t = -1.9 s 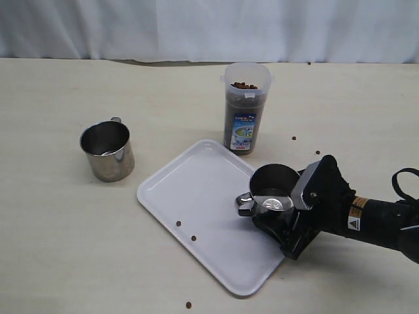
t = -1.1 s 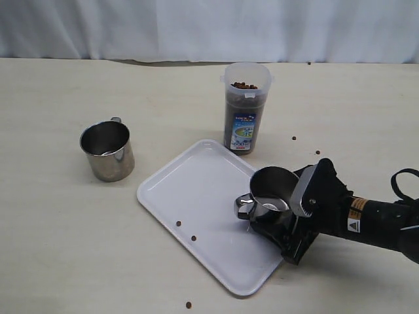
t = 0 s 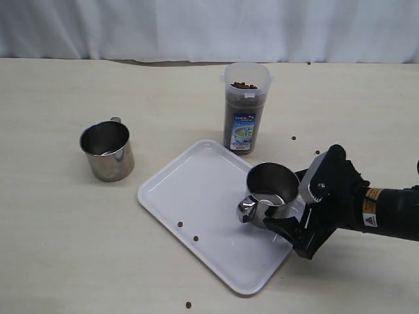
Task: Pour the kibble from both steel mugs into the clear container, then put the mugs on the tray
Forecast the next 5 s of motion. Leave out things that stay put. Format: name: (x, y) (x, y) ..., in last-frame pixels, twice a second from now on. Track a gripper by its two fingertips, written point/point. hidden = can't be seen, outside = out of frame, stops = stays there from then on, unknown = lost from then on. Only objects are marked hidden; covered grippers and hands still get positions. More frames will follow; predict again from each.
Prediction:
robot's right gripper: (267, 216)/(287, 183) (279, 216)/(298, 180) (292, 194)/(322, 166) (317, 163)/(351, 155) (414, 139)/(418, 139) outside outside outside stops

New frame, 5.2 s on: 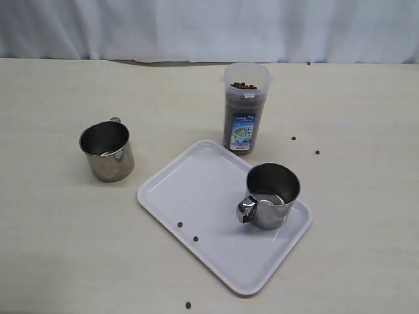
steel mug: (107, 150) (107, 150) (107, 150) (107, 150) (107, 150) (107, 148) (111, 138) (124, 132) (167, 150) (193, 162) (193, 164)
robot's left gripper: outside (34, 168)/(34, 168) (59, 178)/(59, 178) (65, 162)/(86, 183) (84, 142)/(104, 165) (103, 129)/(124, 152) (111, 133)/(129, 153) (133, 119)/(146, 143) (204, 135)/(214, 163) (201, 148)/(211, 175) (201, 149)/(211, 175)

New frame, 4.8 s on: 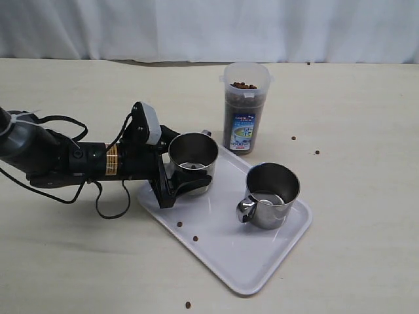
robot's left gripper: (201, 149)/(211, 175) (200, 147)/(211, 177) (200, 141)/(209, 173) (189, 112)/(201, 144) (111, 58)/(113, 61) (4, 56)/(5, 56) outside outside outside outside outside

